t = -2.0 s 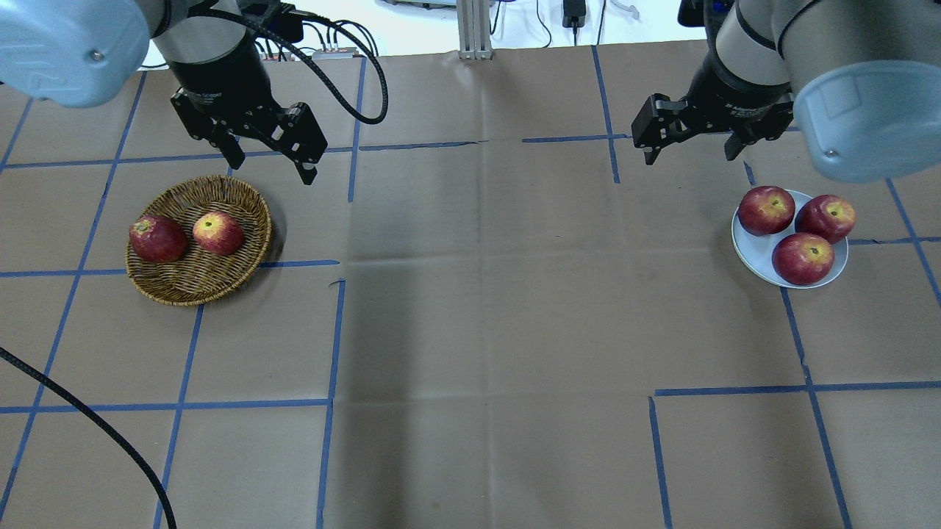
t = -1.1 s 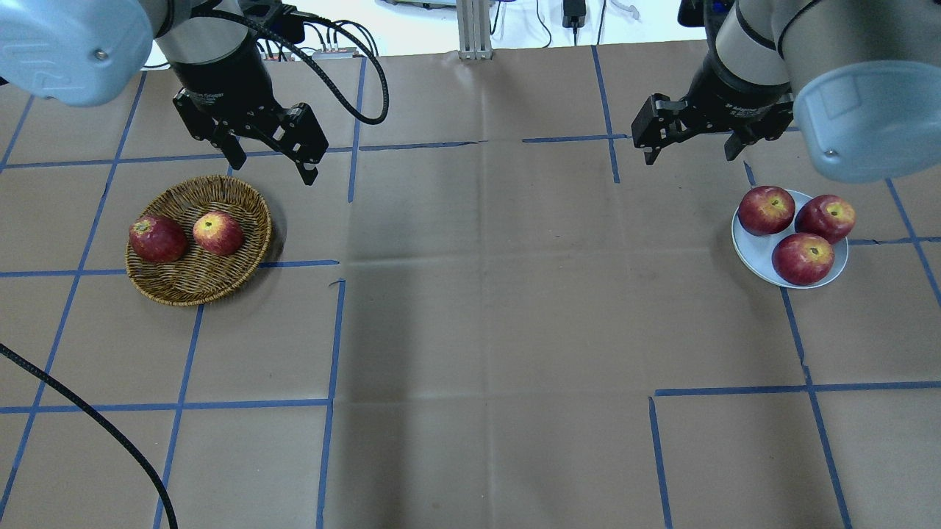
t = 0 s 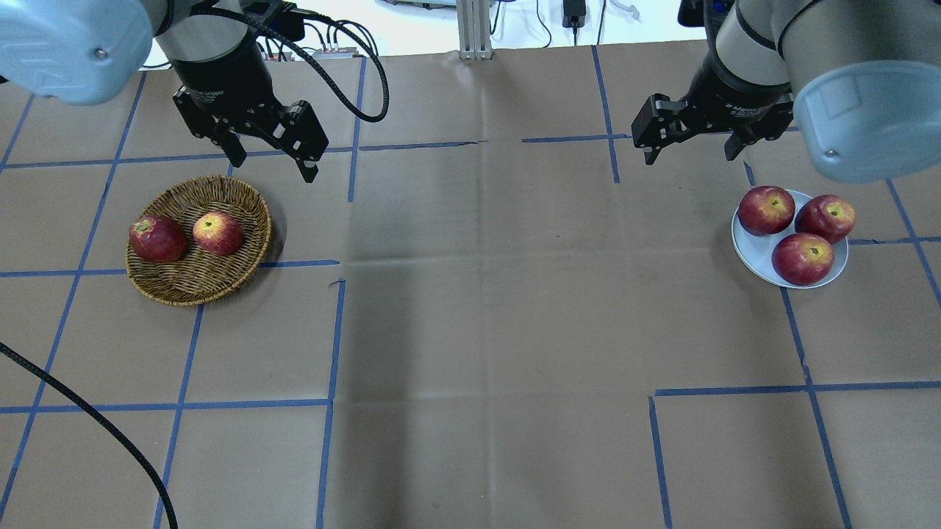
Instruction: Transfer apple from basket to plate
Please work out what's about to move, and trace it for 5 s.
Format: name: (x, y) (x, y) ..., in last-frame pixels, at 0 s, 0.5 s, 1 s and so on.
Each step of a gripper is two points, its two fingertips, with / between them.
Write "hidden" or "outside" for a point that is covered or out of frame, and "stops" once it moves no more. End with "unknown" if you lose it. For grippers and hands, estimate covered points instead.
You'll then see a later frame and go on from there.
red-yellow apple: (218, 232) (218, 232) (218, 232) (218, 232) (218, 232) (218, 232) (217, 232) (214, 227) (218, 217) (250, 204) (317, 215)
robot's left gripper: (244, 163)/(310, 177) (238, 163)/(304, 177) (214, 169)/(265, 190) (178, 187)/(215, 214) (188, 206)/(220, 233) (202, 211)/(232, 236) (211, 225)/(240, 250) (213, 232)/(240, 254) (207, 215)/(226, 231) (248, 204)/(273, 216) (314, 214)/(345, 221)

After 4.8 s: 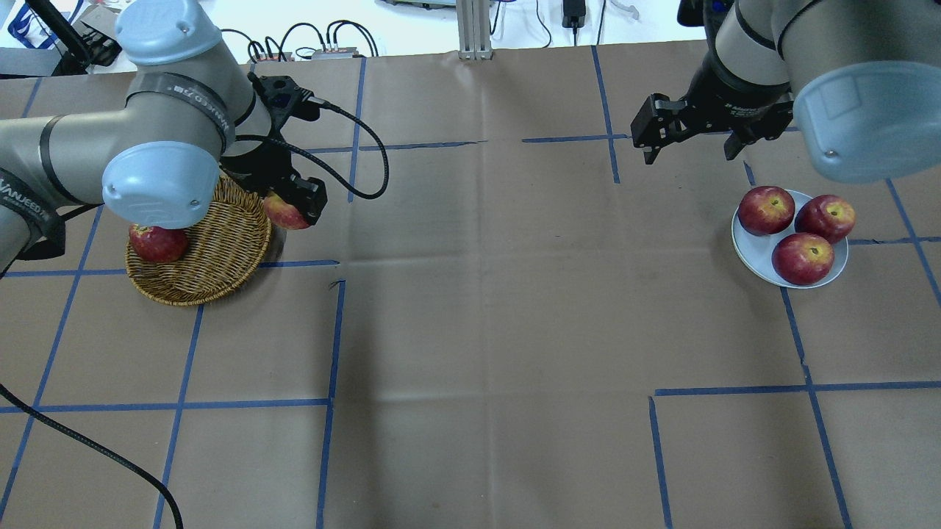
red-yellow apple: (288, 207) (354, 226) (394, 235) (430, 244) (467, 252) (477, 252) stops
robot's left gripper: (286, 208)/(315, 218) (346, 227)/(379, 231) (408, 257)/(441, 259) (452, 260)/(482, 259) (461, 258)/(489, 257) (463, 254)/(499, 253) (421, 226)/(478, 225) (309, 194)/(379, 200) (233, 189)/(305, 198) stops
robot's right gripper: (651, 156)/(725, 153) (651, 156)/(725, 153) (651, 156)/(724, 153) (651, 158)/(724, 156) (651, 156)/(725, 154) (651, 154)/(725, 152) (651, 153)/(725, 150) (632, 154)/(706, 152) (537, 168)/(604, 167) (478, 193)/(537, 195) (454, 227)/(507, 228)

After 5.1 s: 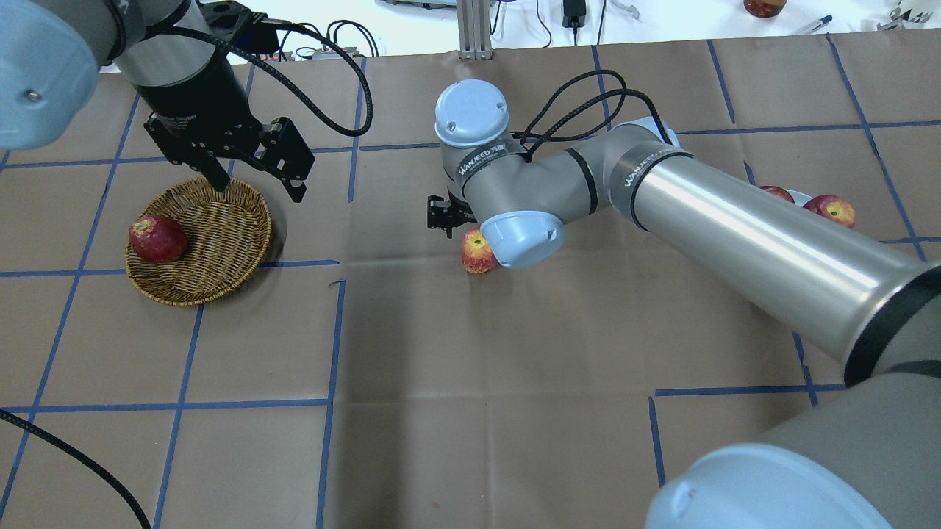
red-yellow apple: (481, 250) (482, 243) (483, 237) (568, 199) (679, 155) (779, 168) (836, 184) (823, 201) (817, 208) stops
robot's right gripper: (454, 230)/(507, 231) (460, 249)/(508, 249) (471, 237)/(499, 238) (520, 188)/(551, 191) (658, 154)/(692, 153) (782, 161)/(816, 155) (814, 191)/(845, 185) (803, 203)/(832, 198) (800, 204)/(832, 198) (805, 193)/(861, 183) (783, 159)/(847, 148)

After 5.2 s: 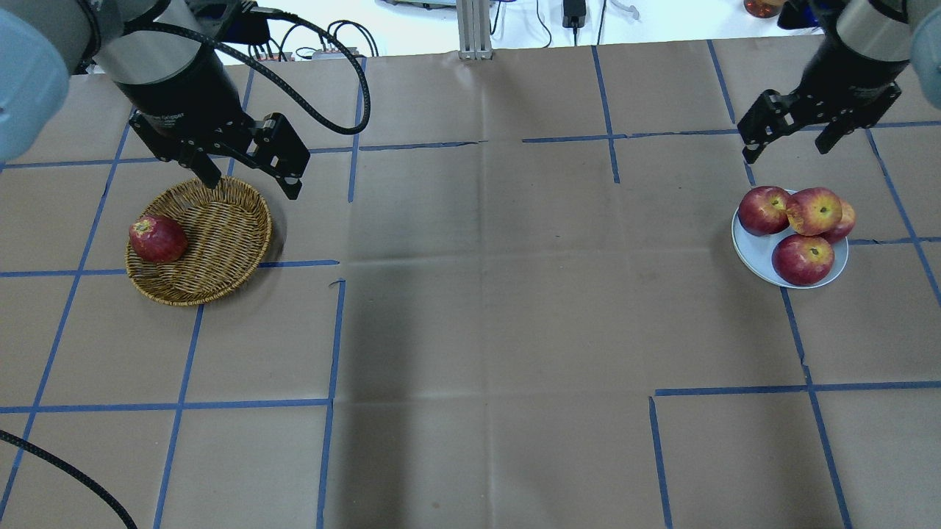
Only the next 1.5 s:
robot's right gripper: (746, 157)/(815, 149) (673, 166)/(748, 163) stops

